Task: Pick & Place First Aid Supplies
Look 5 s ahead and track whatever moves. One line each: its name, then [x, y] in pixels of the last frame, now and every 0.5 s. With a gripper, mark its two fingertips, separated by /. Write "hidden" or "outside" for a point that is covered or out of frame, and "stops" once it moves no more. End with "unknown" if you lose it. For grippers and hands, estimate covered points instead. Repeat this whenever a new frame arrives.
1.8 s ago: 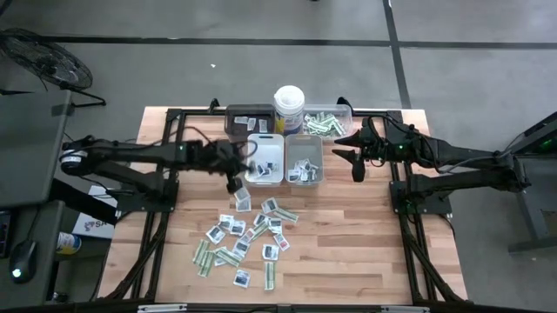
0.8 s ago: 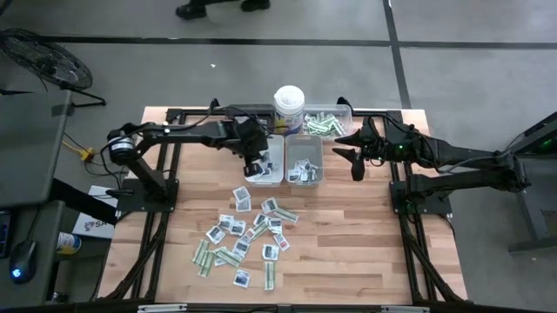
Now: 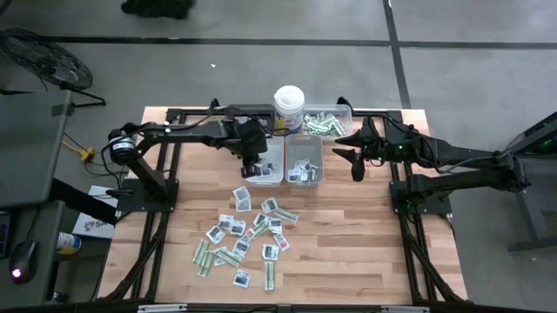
small white sachet: [241, 194] [241, 194] [241, 194] [241, 194] [241, 194] [242, 193] [241, 193] [233, 198] [234, 199] [243, 188] [247, 182]
robot's left gripper: [258, 157]/[259, 161] [243, 174]/[242, 178] [237, 195]/[236, 199] [235, 190]/[235, 195] [235, 182]/[236, 191] [237, 185]/[238, 194] [231, 193]/[231, 196] [228, 196]/[228, 196] [233, 199]/[233, 199] [244, 186]/[244, 186] [249, 177]/[249, 177]

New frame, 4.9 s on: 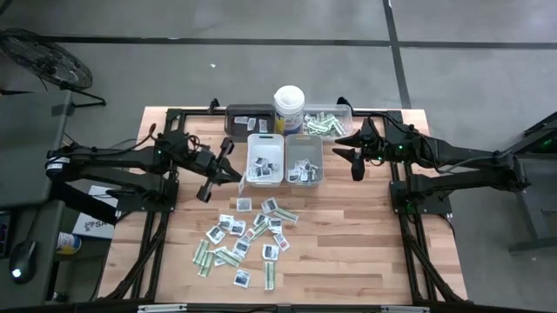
small white sachet: [242, 183] [269, 174] [291, 167] [293, 169] stops
robot's left gripper: [245, 180]/[245, 180] [271, 168]/[271, 168] [290, 162]/[290, 162] [301, 160]/[301, 160] [300, 159]/[300, 166] [266, 171]/[263, 179] [246, 193]/[243, 200] [238, 196]/[238, 203] [241, 195]/[241, 202] [239, 202]/[239, 209] [238, 209]/[238, 209]

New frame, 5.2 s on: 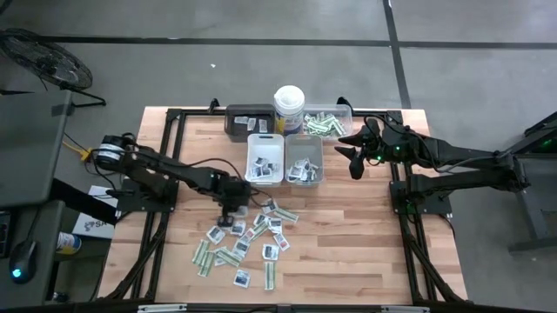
small white sachet: [240, 210] [231, 209] [222, 207] [212, 206] [246, 190] [279, 175] [301, 165] stops
small white sachet: [226, 222] [222, 222] [217, 222] [212, 223] stops
robot's left gripper: [236, 211]/[236, 211] [238, 201]/[238, 201] [238, 204]/[238, 204] [217, 205]/[217, 205] [270, 179]/[270, 179] [294, 166]/[294, 166] [298, 165]/[298, 166] [294, 158]/[294, 163] [269, 163]/[268, 170] [229, 196]/[230, 202] [213, 213]/[214, 218]
robot's right gripper: [334, 148]/[338, 141] [334, 148]/[338, 141] [334, 148]/[338, 141] [334, 147]/[338, 140] [334, 142]/[338, 135] [334, 141]/[338, 134] [335, 143]/[338, 136] [335, 145]/[338, 138] [335, 146]/[338, 139] [335, 148]/[338, 140] [333, 161]/[334, 153]

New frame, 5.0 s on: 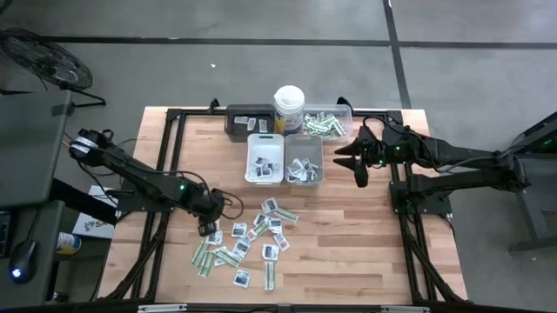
small white sachet: [212, 223] [211, 223] [211, 222] [213, 220] [214, 218] hidden hidden [302, 161] [305, 164] stops
robot's left gripper: [213, 213]/[214, 218] [207, 214]/[207, 220] [206, 213]/[206, 218] [207, 214]/[207, 214] [219, 208]/[219, 208] [243, 179]/[243, 179] [278, 147]/[278, 147] [300, 153]/[300, 153] [299, 156]/[298, 157] [293, 154]/[292, 159] [275, 164]/[274, 168]
robot's right gripper: [333, 161]/[334, 153] [333, 161]/[334, 153] [333, 161]/[334, 153] [333, 159]/[334, 152] [333, 158]/[335, 151] [332, 153]/[334, 146] [332, 151]/[335, 144] stops

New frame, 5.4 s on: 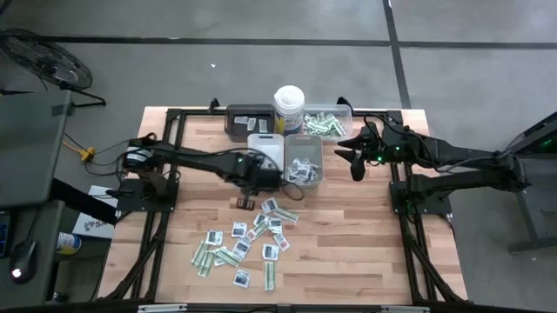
small white sachet: [270, 206] [270, 206] [270, 206] [270, 206] [270, 207] [265, 216] [263, 217] [260, 218] [261, 215] [275, 197] [288, 179]
robot's left gripper: [257, 180]/[256, 184] [256, 202]/[256, 207] [263, 202]/[264, 211] [265, 198]/[267, 207] [264, 199]/[265, 208] [258, 207]/[257, 217] [257, 208]/[256, 217] [254, 218]/[254, 219] [252, 213]/[252, 213] [268, 194]/[268, 194] [284, 167]/[284, 167]
robot's right gripper: [334, 152]/[337, 145] [334, 152]/[337, 145] [334, 153]/[337, 146] [334, 153]/[337, 146] [334, 152]/[337, 146] [334, 152]/[337, 146] [334, 152]/[337, 146] [334, 154]/[337, 147] [334, 154]/[337, 147] [334, 155]/[336, 148] [314, 161]/[316, 156]

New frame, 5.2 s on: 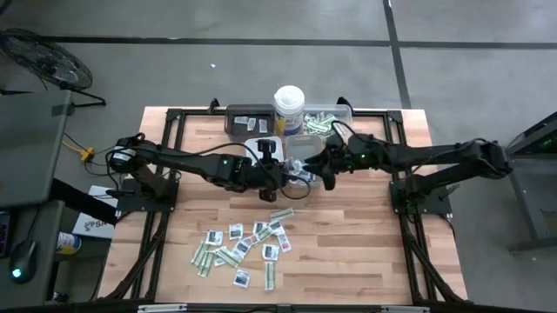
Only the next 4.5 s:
small white sachet: [293, 172] [293, 170] [292, 169] [295, 164] [302, 159] [305, 164] [303, 167] [300, 173] stops
robot's left gripper: [284, 163]/[284, 163] [284, 163]/[284, 163] [283, 162]/[283, 162] [271, 157]/[270, 163] [248, 166]/[248, 173] [236, 199]/[237, 205] [232, 208]/[231, 214] [232, 219]/[229, 226] [233, 223]/[231, 230] [231, 223]/[230, 225]
robot's right gripper: [303, 167]/[305, 161] [291, 169]/[292, 165] [291, 169]/[291, 169] [296, 167]/[296, 167] [307, 164]/[307, 164] [308, 171]/[308, 171] [306, 172]/[310, 169] [302, 176]/[307, 169] [290, 183]/[290, 171] [289, 181]/[290, 169]

